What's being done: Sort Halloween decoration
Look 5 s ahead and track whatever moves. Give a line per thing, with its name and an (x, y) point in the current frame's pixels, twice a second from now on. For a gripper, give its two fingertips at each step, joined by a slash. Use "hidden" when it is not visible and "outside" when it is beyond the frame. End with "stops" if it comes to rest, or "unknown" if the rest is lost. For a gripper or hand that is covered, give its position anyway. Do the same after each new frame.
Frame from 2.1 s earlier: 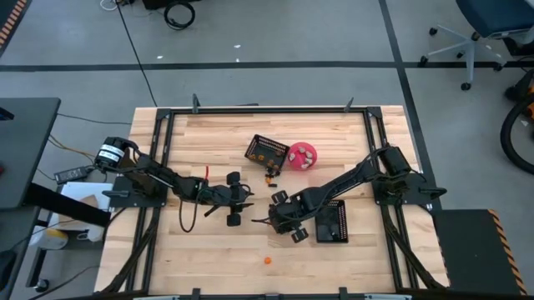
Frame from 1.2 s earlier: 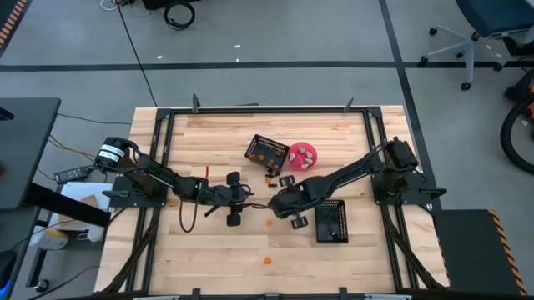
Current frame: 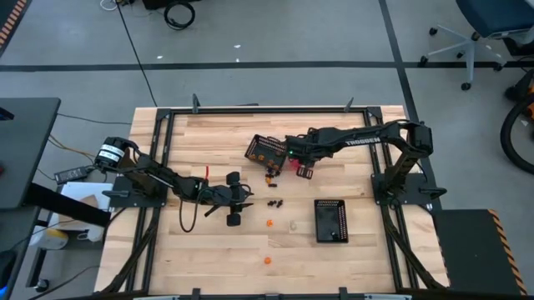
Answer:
small white ghost: (293, 226) (293, 226) hidden hidden hidden hidden hidden hidden hidden (298, 157) (298, 157)
robot's right gripper: (304, 159)/(306, 153) (290, 206)/(288, 199) (293, 231)/(288, 219) (293, 230)/(289, 221) (292, 223)/(289, 217) (292, 197)/(290, 191) (300, 165)/(299, 159) (301, 165)/(301, 159) (302, 163)/(301, 153) (279, 192)/(278, 181) (274, 193)/(274, 181)

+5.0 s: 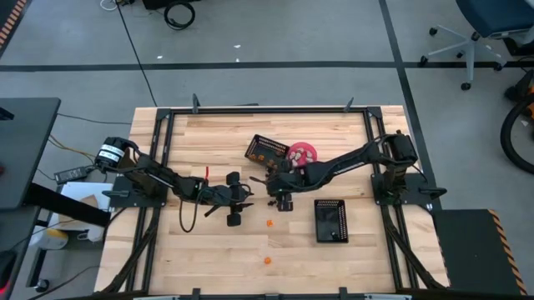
robot's right gripper: (274, 193)/(274, 181) (272, 191)/(272, 181) (274, 186)/(274, 184) (292, 200)/(292, 197) (324, 217)/(325, 214) (319, 215)/(320, 207) (273, 224)/(270, 214) (268, 234)/(263, 223) (269, 230)/(266, 223) (272, 212)/(270, 208) (269, 211)/(267, 205)

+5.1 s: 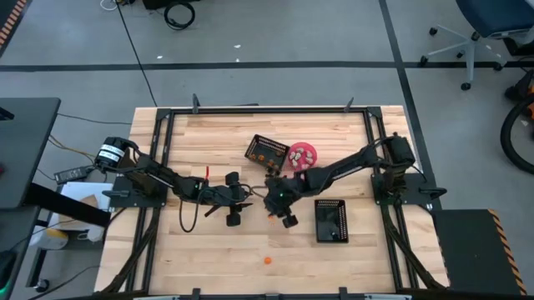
small orange pumpkin: (270, 216) hidden hidden (267, 189) (263, 167) (261, 158) (261, 157) (260, 156) (259, 155) hidden hidden
robot's right gripper: (269, 217)/(266, 210) (268, 221)/(265, 211) (271, 217)/(269, 212) (267, 194)/(266, 188) (270, 159)/(272, 153) (265, 165)/(268, 156) (264, 187)/(266, 178) (263, 183)/(265, 172) (264, 182)/(266, 172) (266, 183)/(267, 176) (267, 185)/(268, 180)

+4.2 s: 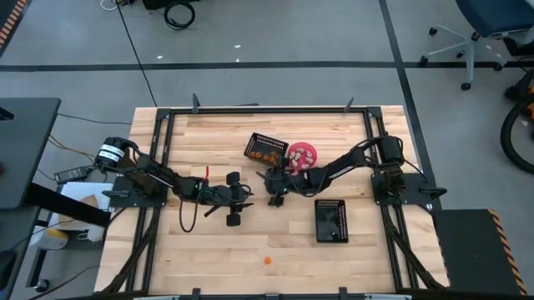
robot's left gripper: (253, 196)/(253, 204) (253, 196)/(253, 204) (252, 197)/(252, 204) (252, 197)/(252, 204) (252, 197)/(252, 204) (252, 197)/(252, 204) (252, 197)/(252, 204) (255, 196)/(255, 203) (258, 195)/(258, 203) (260, 196)/(259, 203) (268, 199)/(267, 207)
robot's right gripper: (265, 183)/(266, 173) (267, 184)/(267, 179) (265, 180)/(266, 175) (267, 161)/(269, 154) (266, 171)/(268, 161) (276, 206)/(276, 196) (278, 210)/(276, 201) (281, 206)/(280, 202) (288, 201)/(288, 198) (319, 214)/(319, 211) (332, 221)/(333, 212)

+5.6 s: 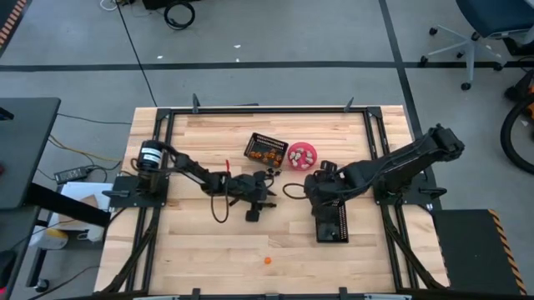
small black bat: (270, 203) (271, 204) (277, 205) (301, 209) (327, 217) (332, 220) stops
robot's left gripper: (275, 197)/(273, 206) (274, 198)/(273, 206) (273, 206)/(273, 206) (300, 209)/(300, 210) (326, 216)/(326, 218) (315, 219)/(309, 229) (281, 235)/(275, 244) (274, 244)/(265, 253) (275, 258)/(265, 267) stops
robot's right gripper: (311, 197)/(313, 186) (308, 188)/(311, 179) (303, 177)/(307, 169) (306, 174)/(310, 166) (313, 174)/(317, 165) (315, 177)/(319, 167) (318, 173)/(323, 164) (318, 162)/(325, 155) (311, 167)/(317, 159) (308, 172)/(313, 164) (308, 173)/(313, 165)

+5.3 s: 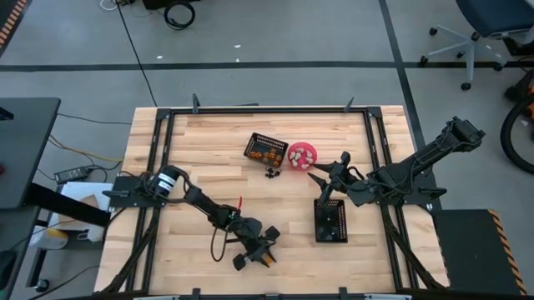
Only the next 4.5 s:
small orange pumpkin: (269, 260) (274, 242) (280, 191) hidden hidden (265, 156) stops
robot's left gripper: (273, 262)/(270, 264) (280, 244)/(277, 247) (287, 189)/(286, 193) (277, 144)/(279, 149) (278, 146)/(281, 157) (264, 166)/(265, 175) (260, 178)/(261, 187) (260, 173)/(262, 181) (267, 172)/(269, 180) (270, 175)/(271, 180)
robot's right gripper: (308, 173)/(313, 165) (306, 172)/(311, 164) (306, 173)/(311, 165) (302, 177)/(306, 169) (297, 181)/(301, 172) (281, 186)/(283, 178) (270, 185)/(271, 176) (269, 181)/(272, 172) (282, 183)/(283, 174) (287, 186)/(289, 177)

